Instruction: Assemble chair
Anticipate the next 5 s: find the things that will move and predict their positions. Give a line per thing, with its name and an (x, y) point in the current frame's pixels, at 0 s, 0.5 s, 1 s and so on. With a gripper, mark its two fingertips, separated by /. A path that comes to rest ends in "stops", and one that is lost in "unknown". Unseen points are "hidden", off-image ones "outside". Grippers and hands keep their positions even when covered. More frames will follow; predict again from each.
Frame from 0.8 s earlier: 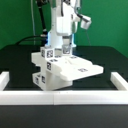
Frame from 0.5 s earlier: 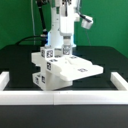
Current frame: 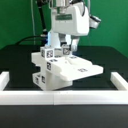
gripper: (63, 48)/(73, 50) (58, 48)/(75, 50) (55, 48)/(76, 49) (59, 49)/(71, 49) (62, 48)/(70, 49) (63, 48)/(69, 49) (65, 48)/(68, 49) (67, 48)/(67, 50) (70, 49)/(66, 50) (70, 48)/(67, 50) (65, 48)/(74, 50)

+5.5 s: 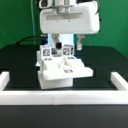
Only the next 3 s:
white cube nut with markers: (68, 50) (67, 50) (67, 50) (68, 50) (69, 50) (70, 51) (71, 51)
white chair assembly: (60, 68) (60, 68) (60, 68) (59, 68) (59, 68) (56, 67) (55, 67)
gripper: (59, 48)/(76, 49) (58, 48)/(77, 50) (63, 49)/(71, 49) (65, 49)/(71, 49) (67, 49)/(69, 50) (69, 49)/(69, 50) (71, 49)/(69, 50)

